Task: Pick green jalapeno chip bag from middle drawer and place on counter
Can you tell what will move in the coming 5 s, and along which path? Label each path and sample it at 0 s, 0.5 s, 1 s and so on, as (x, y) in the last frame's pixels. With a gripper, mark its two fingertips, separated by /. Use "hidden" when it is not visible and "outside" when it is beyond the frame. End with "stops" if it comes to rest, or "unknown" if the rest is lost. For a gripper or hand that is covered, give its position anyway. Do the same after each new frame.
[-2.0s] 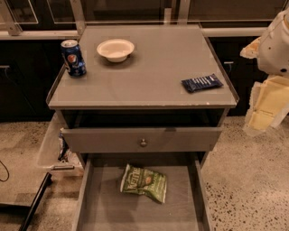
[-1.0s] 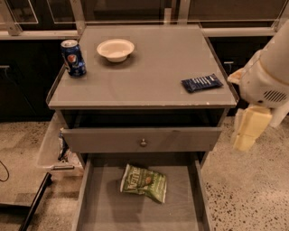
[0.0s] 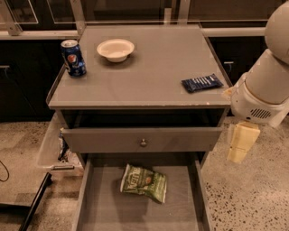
robot gripper: (222, 94)/(233, 160) (204, 118)/(209, 182) (188, 136)/(192, 200) (180, 146)/(183, 208) (177, 151)/(180, 210) (176, 155)/(175, 211) (174, 159)/(169, 212) (172, 161)/(165, 213) (170, 163)/(161, 213) (166, 164)/(156, 211) (162, 161)/(151, 206)

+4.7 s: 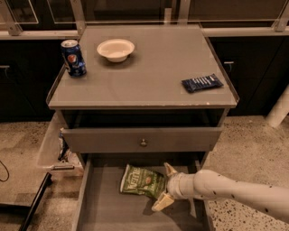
green jalapeno chip bag: (144, 183) (144, 183) (144, 183) (144, 183) (143, 182) (142, 181) (144, 183) (147, 185) (153, 182) (159, 175) (162, 173)
robot gripper: (165, 163)/(154, 209) (161, 161)/(150, 205) (158, 161)/(148, 203) (156, 164)/(146, 202) (154, 168)/(146, 196) (152, 171)/(146, 191) (152, 173)/(147, 191) (155, 176)/(150, 192) (160, 172)/(157, 188) (167, 164)/(164, 182) (169, 162)/(167, 180)

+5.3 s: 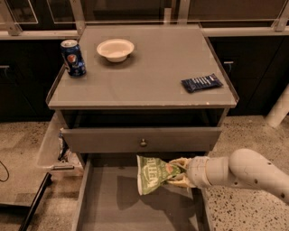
green jalapeno chip bag: (162, 174) (162, 165) (164, 148) (167, 121) (169, 99) (170, 98) (171, 91) (169, 74) (165, 61) (162, 65) (160, 69)
robot gripper: (169, 162)/(168, 181) (170, 151)/(169, 173) (173, 132)/(171, 156) (177, 106)/(175, 130) (181, 85)/(177, 108) (181, 85)/(178, 108) (182, 79)/(179, 102) (181, 62)/(177, 83) (178, 51)/(173, 69) (175, 55)/(169, 72) (171, 59)/(166, 75)

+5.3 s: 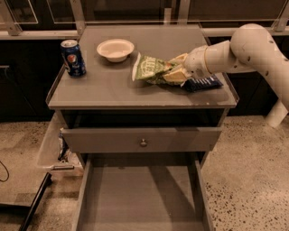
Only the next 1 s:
robot gripper: (169, 61)/(163, 77) (169, 61)/(163, 78) (169, 62)/(161, 84)

